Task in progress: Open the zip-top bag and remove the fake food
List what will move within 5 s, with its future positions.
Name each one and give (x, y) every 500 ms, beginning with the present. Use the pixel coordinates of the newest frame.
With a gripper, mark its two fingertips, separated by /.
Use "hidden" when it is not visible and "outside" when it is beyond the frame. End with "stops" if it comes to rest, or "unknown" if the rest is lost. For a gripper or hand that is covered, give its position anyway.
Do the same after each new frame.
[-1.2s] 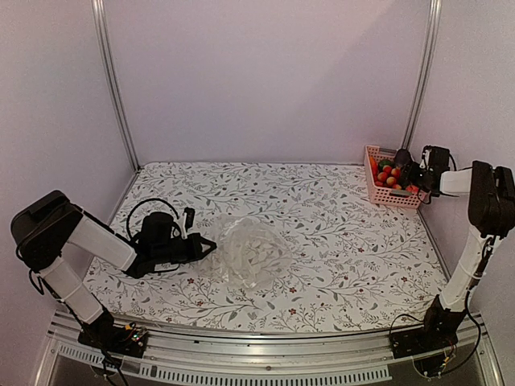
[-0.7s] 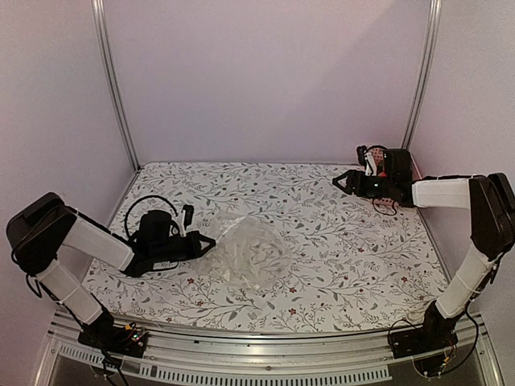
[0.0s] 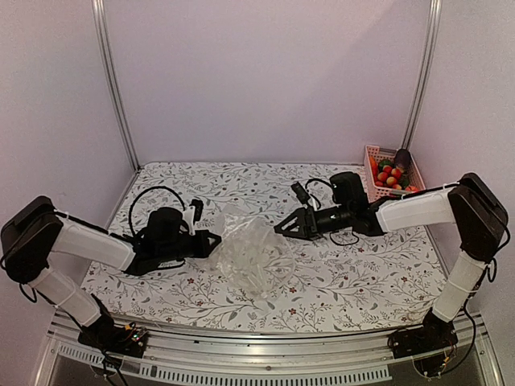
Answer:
clear zip-top bag: (251, 253) (250, 254) (251, 252) (261, 235) (265, 232) (258, 237) (257, 236) (257, 231) (259, 223) (258, 210) (256, 204)
robot's left gripper: (220, 239)/(220, 239) (222, 240)/(222, 240) (223, 240)/(223, 240) (195, 229)/(217, 239) (190, 216)/(208, 222) (212, 210)/(221, 212) (221, 217)/(221, 217) (216, 217)/(216, 217) (211, 208)/(211, 208) (190, 200)/(197, 190) (201, 218)/(210, 210)
robot's right gripper: (276, 230)/(284, 233) (269, 234)/(277, 240) (270, 232)/(274, 236) (286, 217)/(286, 217) (284, 237)/(284, 237) (282, 245)/(283, 245) (282, 247)/(288, 230) (300, 221)/(300, 221) (310, 215)/(311, 215) (311, 183)/(321, 185) (305, 200)/(314, 203)

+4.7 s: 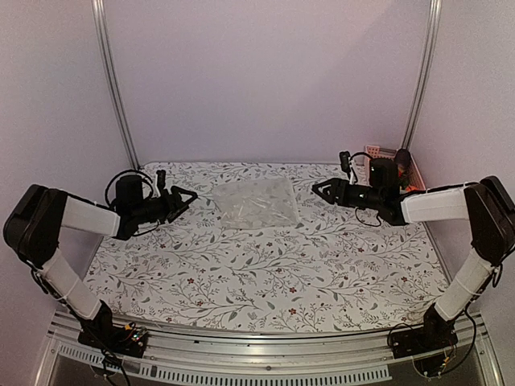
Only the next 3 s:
clear zip-top bag: (257, 203) (256, 204) (254, 208) (254, 219) (256, 227) stops
robot's left gripper: (188, 206)/(197, 196) (211, 210)/(220, 204) (225, 218)/(232, 215) (219, 244)/(219, 244) (208, 241)/(217, 236) (171, 201)/(191, 193) (152, 212)/(175, 202)
robot's right gripper: (313, 189)/(323, 191) (298, 197)/(307, 201) (291, 213)/(296, 218) (299, 238)/(299, 238) (303, 239)/(310, 243) (324, 200)/(336, 202) (345, 204)/(361, 201)

